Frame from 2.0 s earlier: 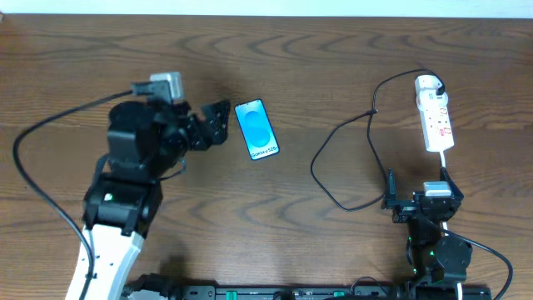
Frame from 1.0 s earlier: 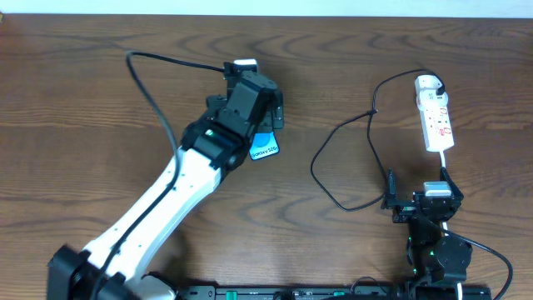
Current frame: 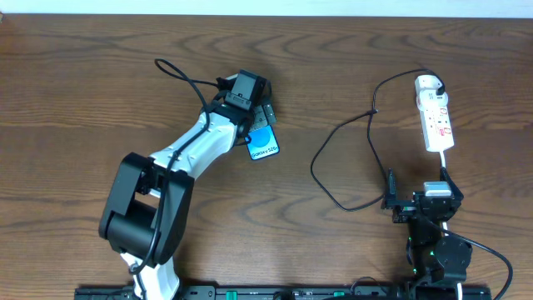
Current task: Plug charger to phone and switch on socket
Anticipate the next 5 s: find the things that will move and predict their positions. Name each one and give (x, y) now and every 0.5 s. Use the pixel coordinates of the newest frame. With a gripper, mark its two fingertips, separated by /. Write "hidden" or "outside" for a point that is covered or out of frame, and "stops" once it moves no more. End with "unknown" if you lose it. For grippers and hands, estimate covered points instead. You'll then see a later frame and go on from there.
robot's left gripper: (231, 124)/(265, 111) (234, 131)/(267, 120) (234, 130)/(267, 119) (241, 131)/(275, 121) (239, 132)/(272, 120) (242, 131)/(269, 119) (244, 135)/(273, 124) (243, 135)/(277, 122) (243, 137)/(273, 125) (245, 138)/(268, 127) (243, 165)/(266, 153)

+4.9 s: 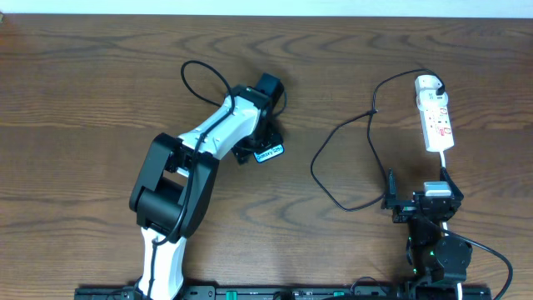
robot's left gripper: (246, 161)/(269, 149) (229, 145)/(262, 127) (244, 111)/(280, 95) (237, 128)/(269, 113) (239, 126)/(271, 111) (236, 133)/(267, 120) (238, 133)/(269, 118) (242, 136)/(273, 120) (244, 137)/(274, 120) (245, 140)/(274, 123) (250, 138)/(272, 124)

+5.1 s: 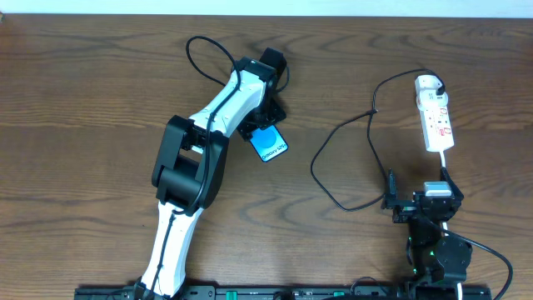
blue-screen Galaxy phone: (262, 133) (249, 125) (258, 122) (272, 123) (275, 123) (275, 123) (277, 123) stops
robot's left gripper: (250, 137)/(272, 125) (234, 138)/(255, 124) (247, 122)/(270, 105) (263, 127)/(286, 109) stops
robot's right gripper: (391, 170)/(439, 169) (391, 170)/(439, 169) (391, 170)/(439, 169) (392, 169)/(440, 168) (378, 170)/(422, 162) (373, 173)/(400, 166) (368, 162)/(394, 156) (297, 151)/(327, 145) (278, 134)/(300, 131) (276, 129)/(288, 132) (282, 127)/(282, 127)

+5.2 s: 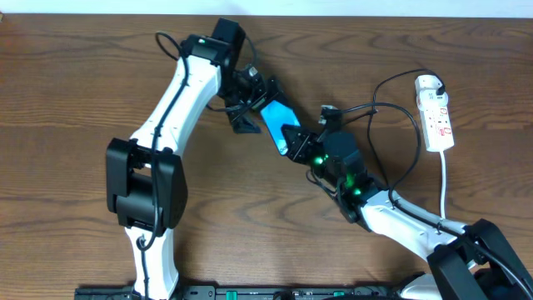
blue-screen Galaxy phone: (281, 123) (303, 112) (297, 121) (264, 139) (252, 140) (245, 143) (243, 142) (237, 138) (237, 136) (237, 134) (244, 126)
robot's left gripper: (261, 129)/(289, 106) (202, 123)/(229, 100) (215, 147)/(227, 129) (231, 157)/(238, 129) (238, 149)/(244, 130) (243, 146)/(246, 135) (243, 139)/(243, 137) (226, 132)/(227, 131) (216, 129)/(217, 128) (219, 129)/(220, 128) (242, 117)/(242, 116)
robot's right gripper: (284, 127)/(284, 127) (307, 119)/(307, 119) (303, 127)/(303, 127) (270, 142)/(270, 142) (257, 146)/(257, 146) (250, 149)/(250, 149) (249, 147)/(249, 154) (249, 146)/(256, 154) (256, 163)/(273, 158) (258, 174)/(278, 168) (263, 187)/(285, 182)

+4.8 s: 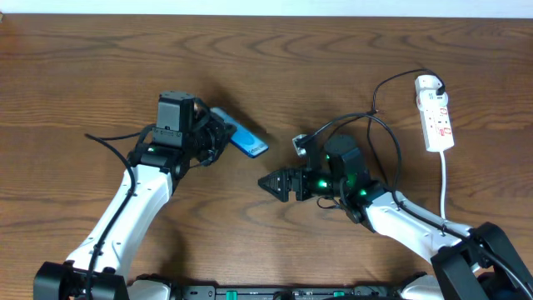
blue-screen Galaxy phone: (236, 133) (255, 115) (274, 120) (276, 124) (276, 125) (276, 126) (277, 127) (277, 127) (272, 122) (266, 115) (270, 107)
black charger cable: (370, 141) (370, 141) (370, 141) (370, 141) (370, 141) (370, 141) (370, 141) (370, 141) (373, 146) (375, 155) (369, 164)
robot's left gripper: (233, 129)/(233, 128) (253, 110)/(253, 109) (274, 115)/(274, 114) (276, 118)/(277, 117) (277, 120)/(278, 119) (278, 121)/(278, 120) (278, 121)/(278, 120) (278, 121)/(278, 120) (277, 121)/(277, 119) (268, 111)/(268, 110) (271, 103)/(271, 102)
robot's right gripper: (260, 182)/(281, 177) (280, 194)/(306, 185) (333, 179)/(372, 177) (349, 146)/(380, 158) (345, 120)/(361, 134) (351, 115)/(360, 130) (356, 114)/(361, 123) (353, 118)/(353, 118) (330, 117)/(330, 117) (330, 149)/(330, 149) (305, 182)/(305, 182)

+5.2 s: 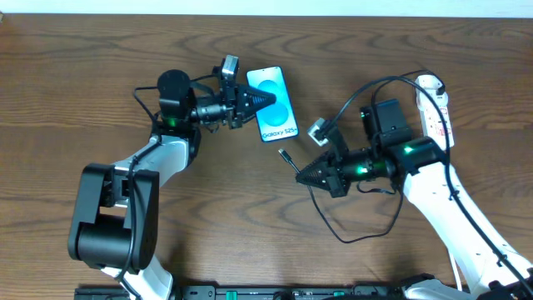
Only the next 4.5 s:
blue-screen Galaxy phone: (272, 104) (264, 95) (250, 89) (251, 91) (251, 92) (252, 92) (266, 95) (269, 95) stops
black charger cable: (366, 165) (377, 171) (384, 170) (383, 171) (382, 171) (375, 172) (365, 165) (364, 162) (363, 159) (361, 158)
robot's left gripper: (275, 97)/(275, 97) (263, 87)/(263, 87) (251, 83)/(251, 82) (252, 84)/(252, 83) (252, 84)/(252, 84) (252, 86)/(252, 85) (268, 88)/(268, 87) (270, 87)/(270, 87) stops
robot's right gripper: (297, 177)/(297, 177) (325, 186)/(325, 186) (331, 186)/(339, 186) (323, 184)/(336, 184) (322, 186)/(322, 186) (304, 189)/(304, 189) (293, 172)/(293, 172) (295, 159)/(295, 159) (293, 157)/(293, 157) (290, 157)/(290, 157)

